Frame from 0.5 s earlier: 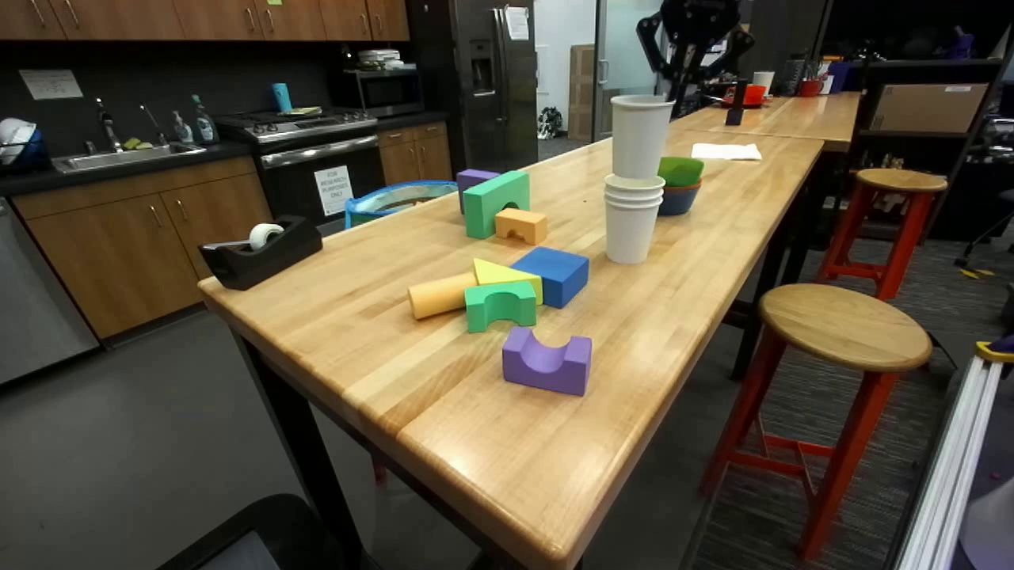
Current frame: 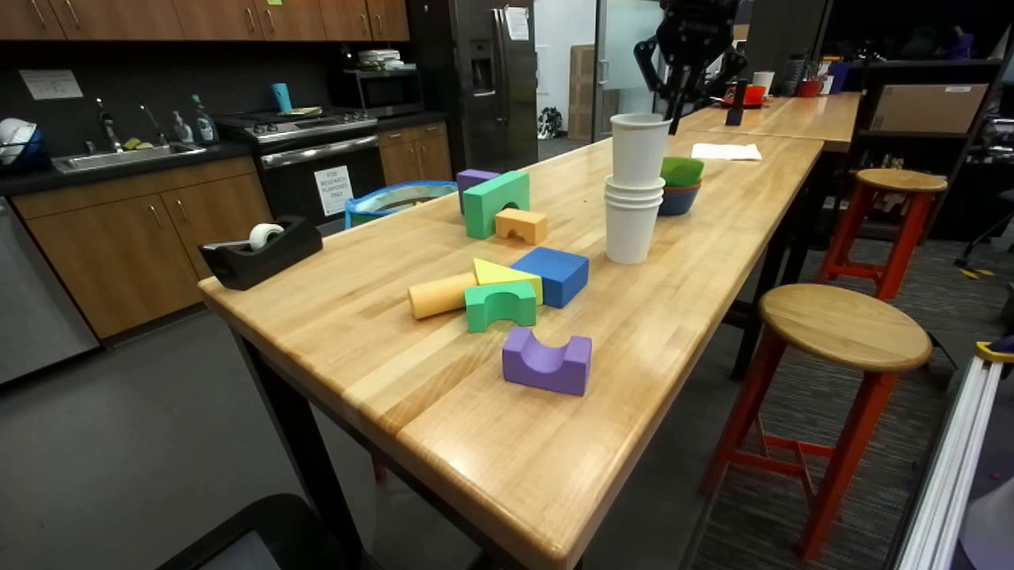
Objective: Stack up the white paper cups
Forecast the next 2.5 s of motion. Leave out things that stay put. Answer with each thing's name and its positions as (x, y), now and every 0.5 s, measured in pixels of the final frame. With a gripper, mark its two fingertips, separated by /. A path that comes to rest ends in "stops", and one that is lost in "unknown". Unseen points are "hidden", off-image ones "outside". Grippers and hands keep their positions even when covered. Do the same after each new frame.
white paper cup: (639, 155) (634, 201) stops
gripper: (666, 136)/(668, 136) (646, 144)/(682, 149) (623, 119)/(689, 132) (609, 89)/(672, 110) (605, 82)/(662, 105) unknown

